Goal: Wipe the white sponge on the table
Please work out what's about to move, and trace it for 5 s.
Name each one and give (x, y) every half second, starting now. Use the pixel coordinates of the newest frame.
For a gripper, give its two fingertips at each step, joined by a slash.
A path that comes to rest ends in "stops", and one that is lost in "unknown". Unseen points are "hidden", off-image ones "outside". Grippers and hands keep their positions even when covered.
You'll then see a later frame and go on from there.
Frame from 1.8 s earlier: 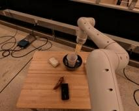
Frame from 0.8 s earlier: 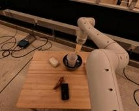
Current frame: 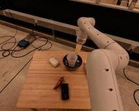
robot's right gripper: (80, 48)/(77, 56) (80, 48)/(77, 56) (80, 48)/(77, 56) (77, 47)/(75, 56) (64, 46)/(64, 56) (57, 52)/(59, 62) (55, 55)/(57, 65) (57, 57)/(58, 66) (58, 58)/(59, 67) (58, 58)/(59, 67) (58, 61)/(59, 67)

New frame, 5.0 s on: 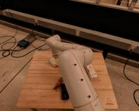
white sponge: (54, 62) (53, 63) (53, 64) (52, 65) (50, 69) (50, 71) (52, 70) hidden (43, 73) hidden hidden
robot's right gripper: (58, 61)/(59, 67) (58, 64)/(58, 65) (58, 65)/(58, 65) (58, 65)/(58, 66) (54, 68)/(55, 68) (56, 71)/(56, 72) (58, 68)/(59, 69) (54, 67)/(54, 68) (49, 69)/(49, 70) (50, 73)/(50, 73) (56, 71)/(57, 72)

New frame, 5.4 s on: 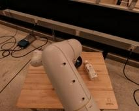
robot's right gripper: (58, 67)/(58, 68) (54, 66)/(54, 67) (49, 70)/(50, 71) (53, 74)/(53, 74) (59, 70)/(59, 71) (58, 67)/(58, 67) (51, 67)/(51, 68) (50, 71)/(50, 72) (55, 72)/(55, 72) (54, 68)/(54, 69) (51, 65)/(53, 68)

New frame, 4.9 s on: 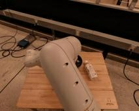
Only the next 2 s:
robot's right gripper: (52, 65)/(53, 68) (51, 65)/(53, 68) (51, 65)/(53, 68) (51, 65)/(53, 68) (50, 63)/(54, 70)

